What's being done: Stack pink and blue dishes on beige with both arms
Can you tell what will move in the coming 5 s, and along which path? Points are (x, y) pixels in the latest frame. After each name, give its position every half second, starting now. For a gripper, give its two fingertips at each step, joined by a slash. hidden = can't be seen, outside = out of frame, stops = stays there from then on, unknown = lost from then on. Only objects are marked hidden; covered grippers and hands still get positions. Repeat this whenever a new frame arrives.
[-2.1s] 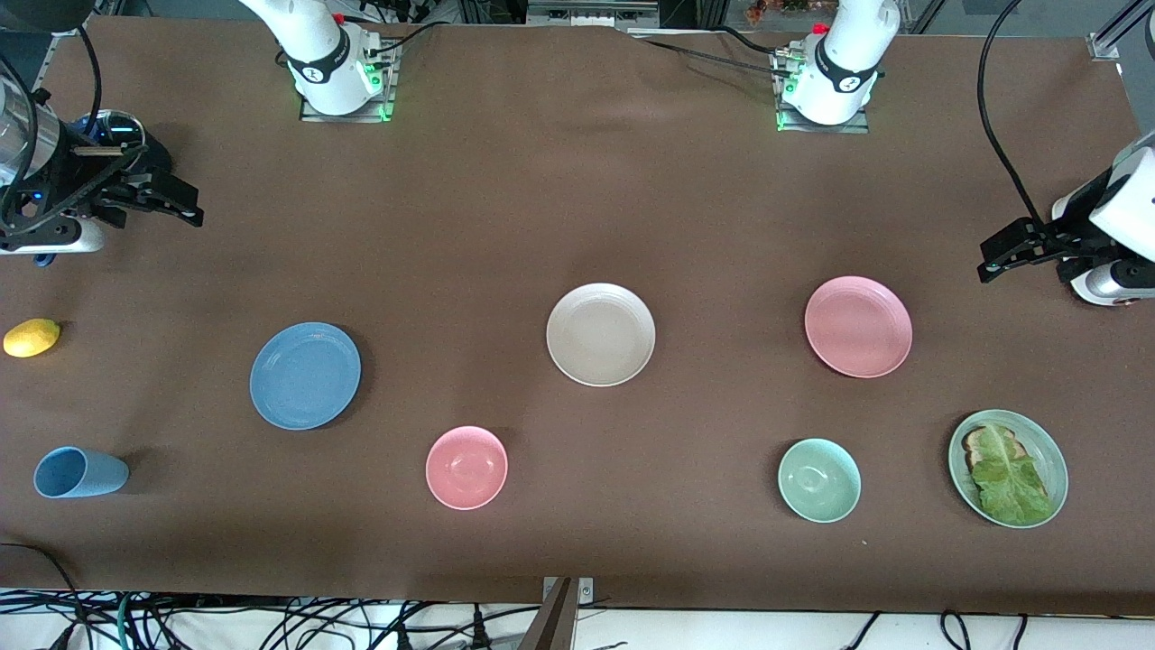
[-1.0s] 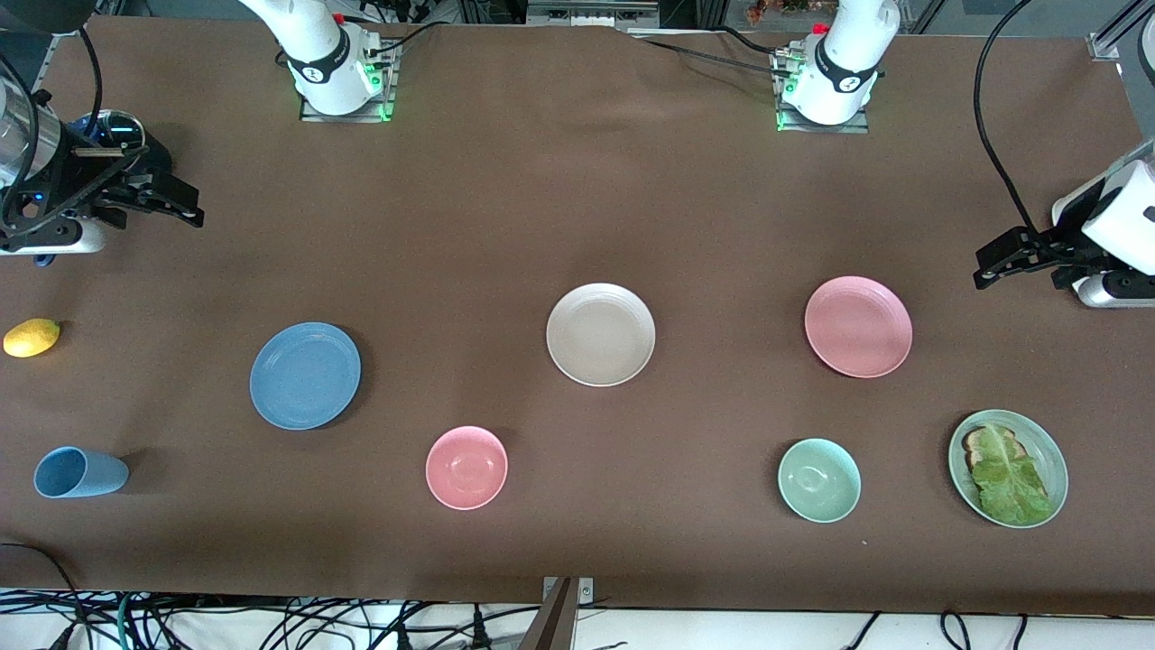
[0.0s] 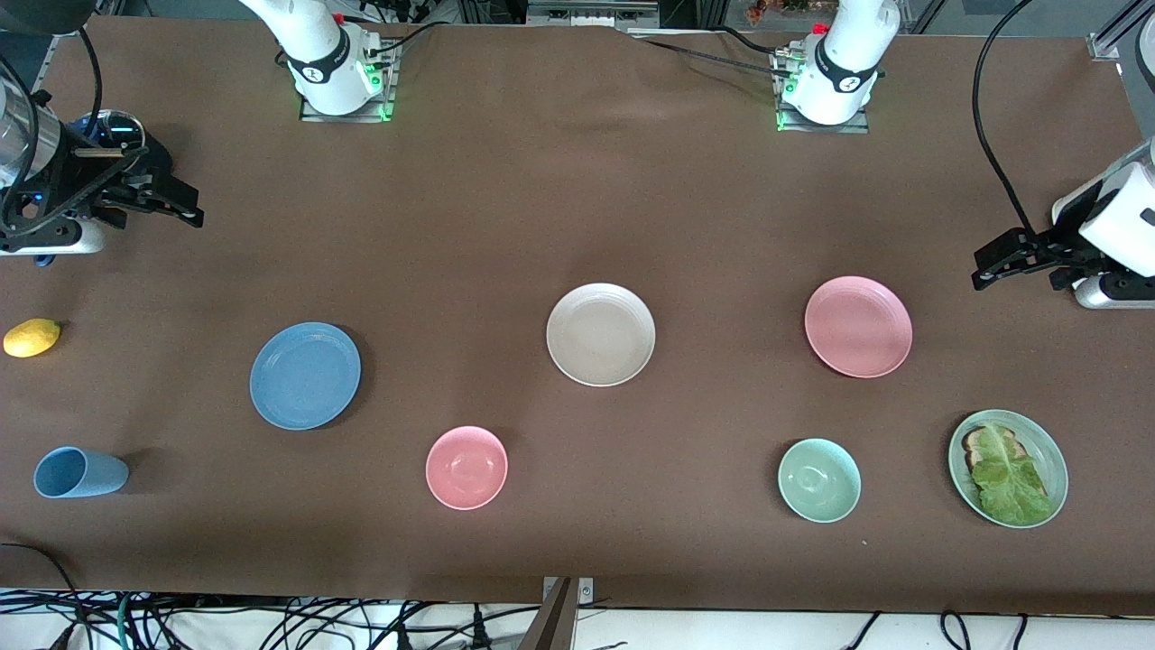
robot's left gripper: (978, 282)/(1050, 281) (976, 281)/(1048, 282) (977, 281)/(1049, 282) (977, 282)/(1049, 282) (952, 299)/(1019, 299) (946, 337)/(1003, 339) (915, 338)/(967, 341) (908, 314)/(957, 320) (898, 303)/(943, 310) (894, 306)/(935, 313) (896, 317)/(930, 323)

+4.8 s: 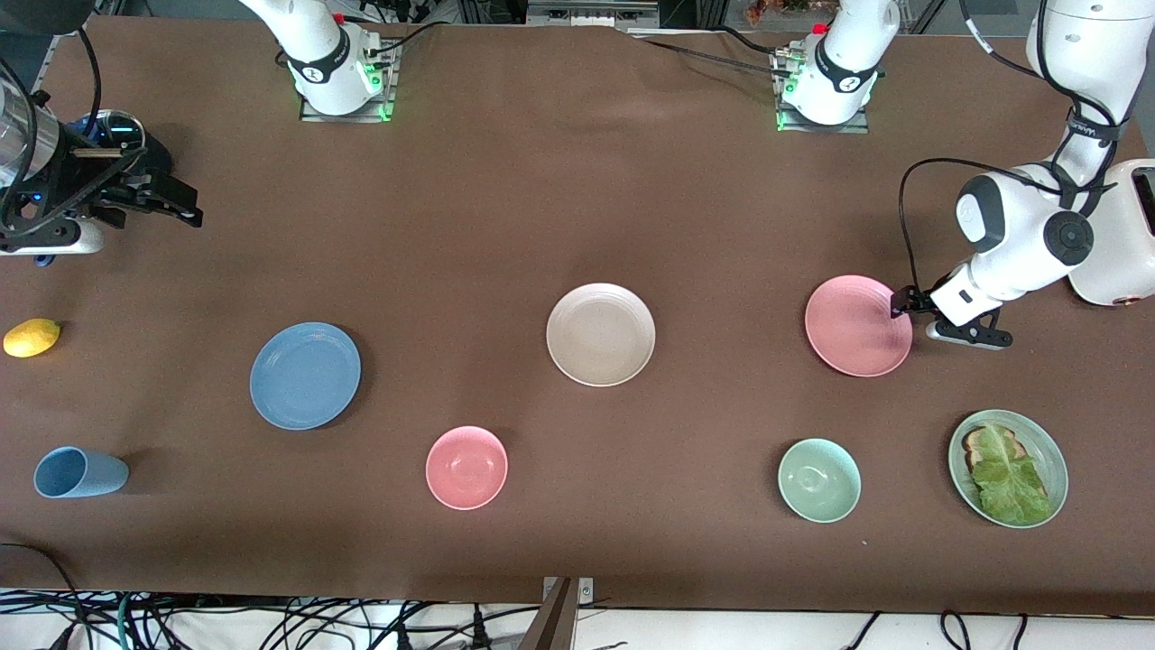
pink plate: (859, 325) (859, 325) (853, 326) (816, 341) (731, 333) (657, 326) (632, 334) (607, 341) stops
robot's left gripper: (895, 314)/(936, 321) (893, 325)/(914, 328) (904, 331)/(907, 332) (870, 338)/(872, 339) (785, 325)/(787, 325) (701, 311)/(703, 311) (662, 322)/(664, 321) (660, 337)/(671, 336) (677, 350)/(724, 345) (753, 361)/(802, 359) (836, 362)/(886, 366)
robot's right gripper: (126, 222)/(197, 221) (126, 222)/(197, 221) (126, 222)/(197, 221) (126, 222)/(197, 221) (126, 222)/(197, 221) (125, 222)/(196, 221) (122, 223)/(193, 222) (135, 231)/(204, 231) (147, 241)/(215, 240) (146, 270)/(213, 270) (183, 294)/(248, 290)

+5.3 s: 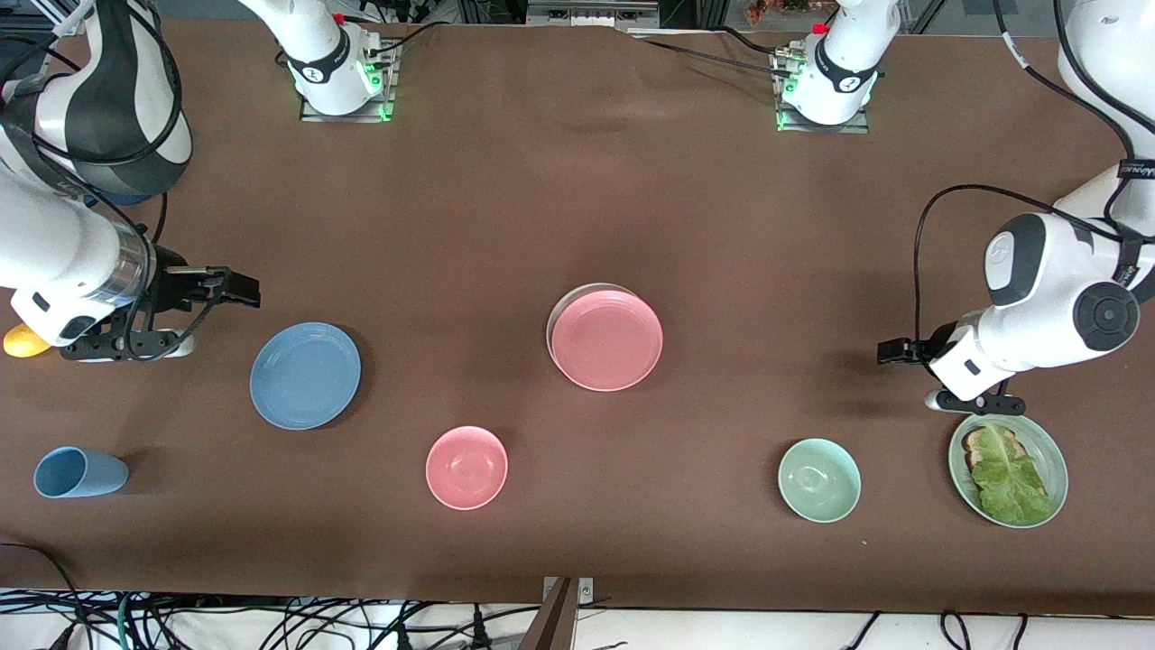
blue plate: (305, 376) (305, 376) (305, 376) (305, 376) (305, 376) (305, 376) (306, 375) (309, 370) (316, 368) (353, 356) (446, 334)
robot's left gripper: (883, 357)/(933, 362) (923, 332)/(980, 333) (941, 269)/(1007, 266) (953, 248)/(1023, 245) (967, 242)/(1039, 242) (987, 237)/(1060, 241) (987, 236)/(1060, 240) (994, 234)/(1069, 238) (996, 234)/(1072, 239) stops
robot's right gripper: (190, 305)/(254, 301) (189, 311)/(251, 309) (194, 349)/(251, 342) (204, 374)/(255, 366) (234, 387)/(272, 380) (242, 385)/(268, 379) (249, 382)/(264, 378) (255, 381)/(258, 380) (253, 385)/(255, 385) (280, 365)/(282, 364) (392, 341)/(394, 341)

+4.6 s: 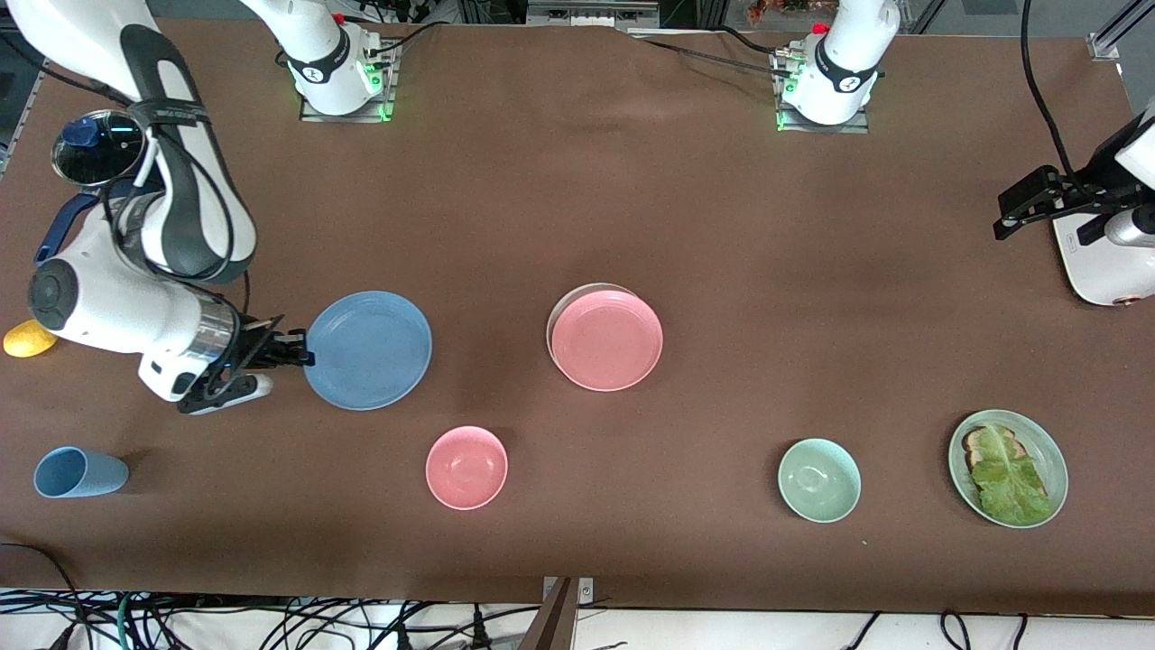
blue plate: (368, 350) (478, 327) (567, 322) (610, 334) (610, 341) (608, 343) (605, 342) (599, 336) (604, 331) stops
robot's right gripper: (306, 361)/(308, 361) (424, 331)/(426, 330) (516, 317)/(519, 317) (555, 328)/(558, 328) (553, 335)/(555, 336) (552, 336)/(554, 336) (549, 335)/(552, 335) (544, 328)/(546, 328) (547, 323)/(549, 323) (535, 321)/(562, 325) (509, 327)/(558, 336)

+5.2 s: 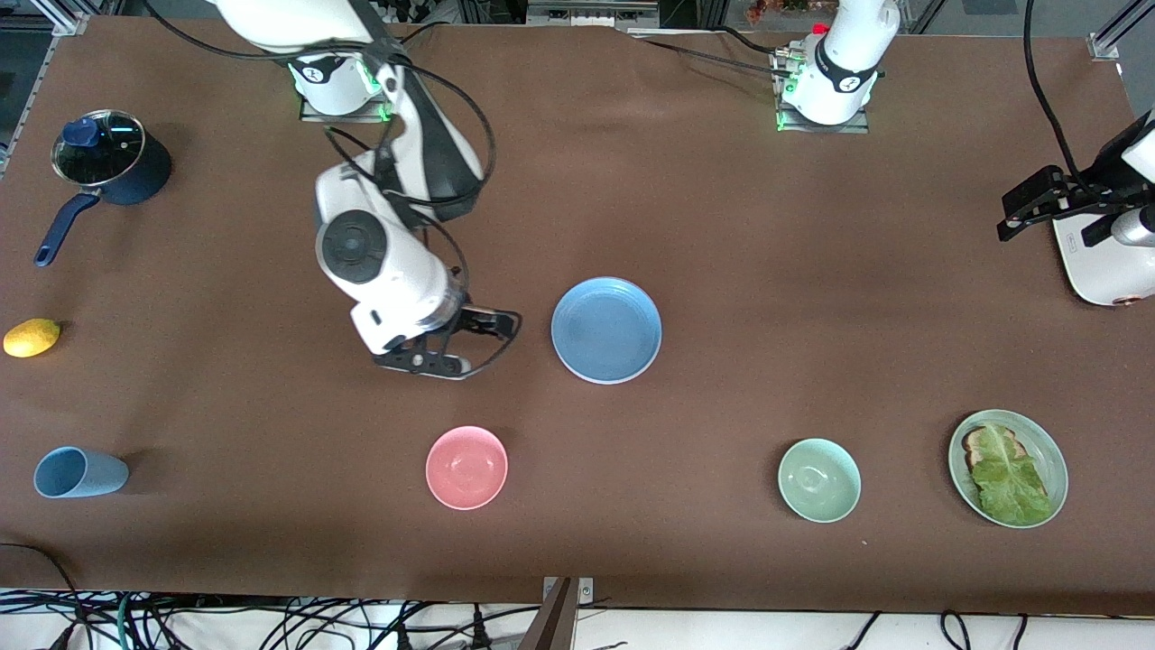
robot's right gripper: (446, 326)/(498, 334) (247, 290)/(308, 291) (176, 248)/(244, 245) (147, 232)/(218, 231) (124, 216)/(196, 216) (115, 214)/(187, 215) stops

